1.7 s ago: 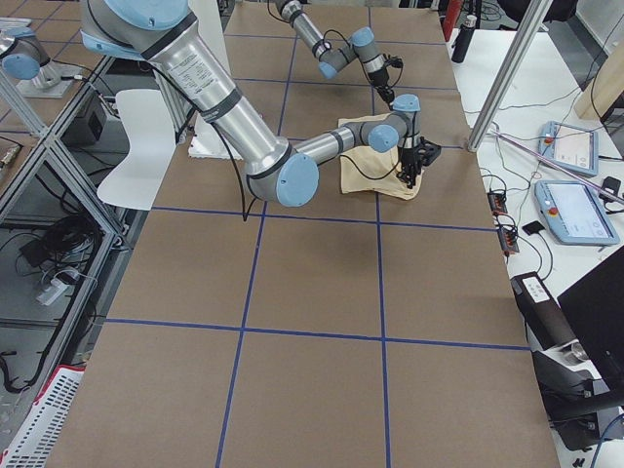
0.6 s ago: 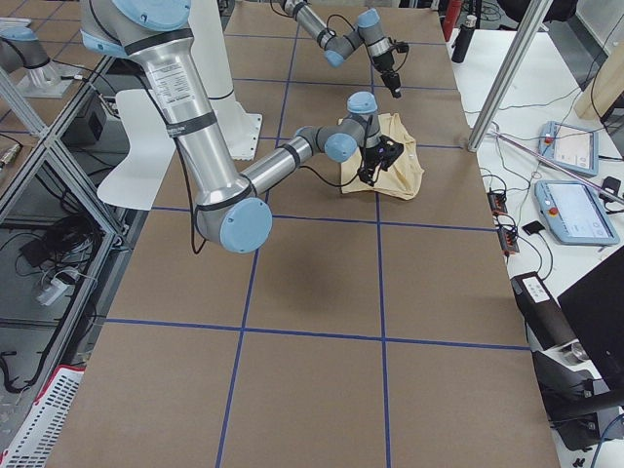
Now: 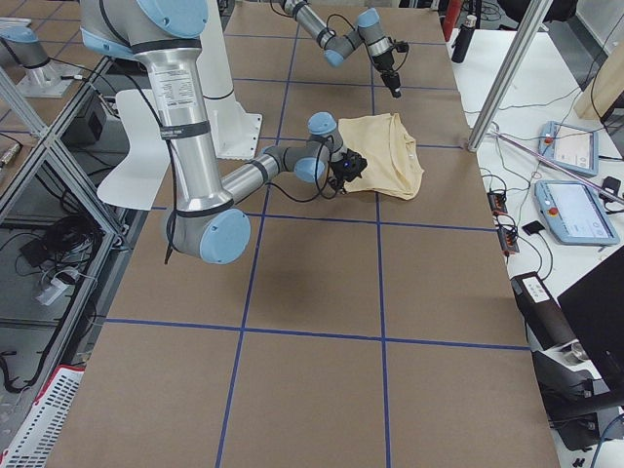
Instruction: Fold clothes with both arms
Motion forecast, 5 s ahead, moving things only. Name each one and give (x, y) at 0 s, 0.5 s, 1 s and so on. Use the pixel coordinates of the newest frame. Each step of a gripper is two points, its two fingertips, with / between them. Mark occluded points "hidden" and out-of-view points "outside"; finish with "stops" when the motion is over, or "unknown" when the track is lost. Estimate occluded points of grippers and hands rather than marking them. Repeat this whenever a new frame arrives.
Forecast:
pale yellow shirt: (380, 156) (380, 156) (380, 156) (375, 159) (360, 163) (329, 169) (307, 173) stops
robot's left gripper: (396, 97)/(399, 98) (396, 97)/(399, 98) (396, 97)/(399, 98) (396, 97)/(399, 98) (396, 95)/(399, 96) (381, 88)/(384, 88) (357, 92)/(361, 91) (323, 115)/(327, 117) (313, 127)/(317, 131) (316, 129)/(319, 132) (318, 129)/(320, 132)
robot's right gripper: (360, 178)/(346, 191) (357, 182)/(344, 194) (354, 185)/(344, 195) (344, 188)/(344, 188) (311, 180)/(310, 180) (259, 170)/(259, 171) (249, 157)/(241, 164) (288, 147)/(269, 163) (317, 156)/(298, 173) (320, 162)/(302, 178) (321, 165)/(303, 181)

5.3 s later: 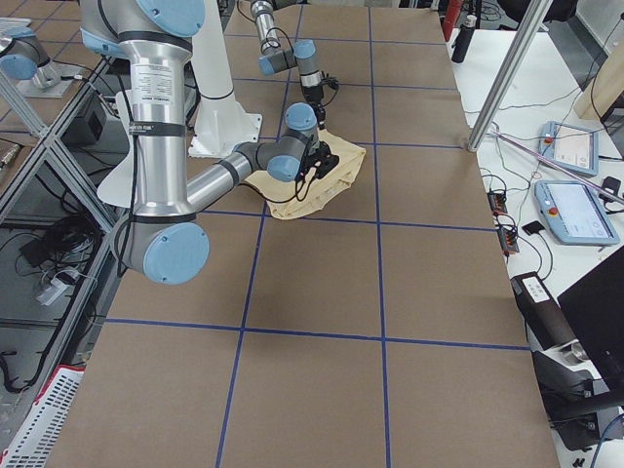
pale yellow shirt: (307, 173) (328, 159) (336, 155) (342, 152) stops
robot's left gripper: (322, 129)/(323, 130) (358, 119)/(358, 120) (403, 124)/(403, 124) (388, 108)/(390, 111) (376, 94)/(378, 96) stops
robot's right gripper: (323, 165)/(304, 181) (324, 164)/(306, 180) (331, 158)/(314, 174) (330, 147)/(314, 163) (304, 144)/(293, 155) (298, 151)/(286, 161) (300, 151)/(286, 160) (299, 153)/(284, 162) (296, 157)/(281, 166) (291, 161)/(290, 161) (291, 159)/(290, 159)

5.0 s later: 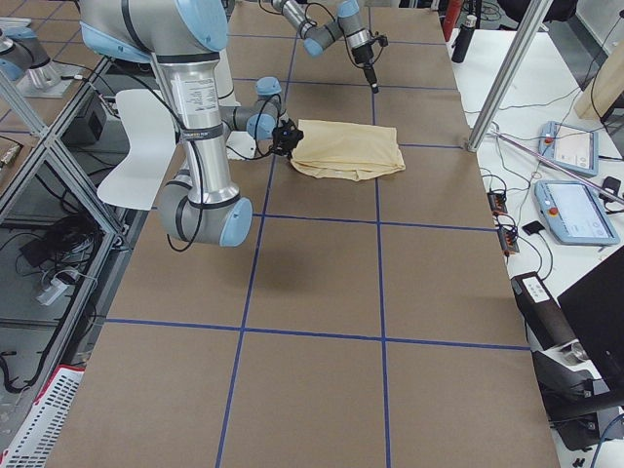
pale yellow shirt: (346, 150) (342, 152) (341, 152) (340, 152) (340, 152) (340, 152) (340, 152) (338, 151) (335, 150) stops
robot's left gripper: (375, 92)/(376, 94) (341, 99)/(345, 100) (308, 115)/(313, 116) (295, 121)/(300, 122) (290, 123)/(293, 125) (289, 125)/(292, 126) (290, 125)/(290, 125) (286, 117)/(286, 117) (270, 104)/(270, 104) (279, 97)/(279, 97) (312, 96)/(312, 96)
robot's right gripper: (291, 159)/(290, 159) (284, 162)/(284, 163) (283, 162)/(282, 162) (282, 162)/(281, 162) (282, 161)/(281, 161) (282, 161)/(281, 161) (282, 161)/(281, 161) (281, 160)/(281, 160) (274, 157)/(274, 157) (288, 146)/(287, 147) (328, 144)/(327, 144)

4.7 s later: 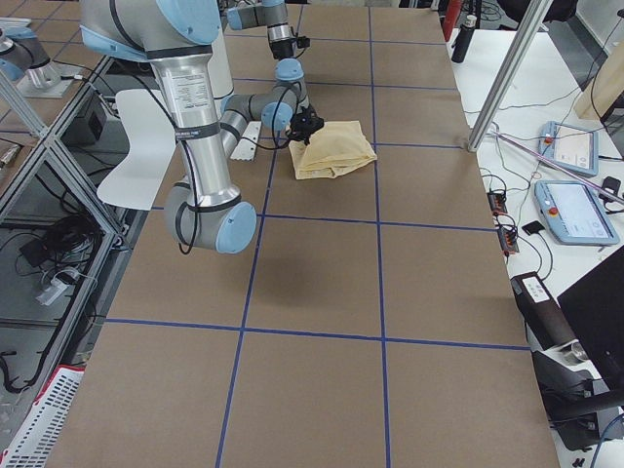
pale yellow shirt: (331, 148) (336, 148) (342, 147) (347, 149) stops
robot's left gripper: (291, 95)/(291, 95) (325, 98)/(325, 98) (354, 103)/(354, 103) (376, 104)/(378, 105) (381, 97)/(384, 99) (377, 68)/(377, 70) (381, 16)/(378, 20) outside outside stops
robot's right gripper: (307, 144)/(306, 144) (339, 145)/(338, 146) (360, 150)/(360, 150) (393, 155)/(388, 159) (421, 164)/(406, 178) (437, 205)/(428, 226) (437, 257)/(436, 287) (392, 291)/(393, 329) (373, 283)/(375, 319) (370, 277)/(374, 311) (371, 276)/(375, 309)

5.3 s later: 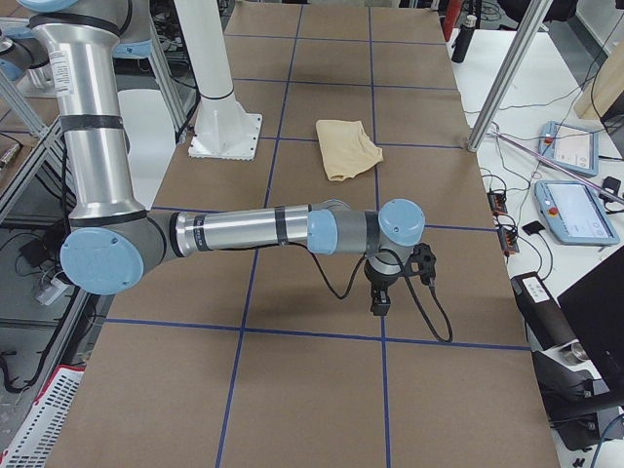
robot's right gripper: (371, 275)/(375, 309) (372, 266)/(376, 299) (373, 256)/(379, 289) (374, 252)/(380, 285) (377, 248)/(385, 280) (378, 243)/(387, 275) (380, 237)/(390, 268) stops

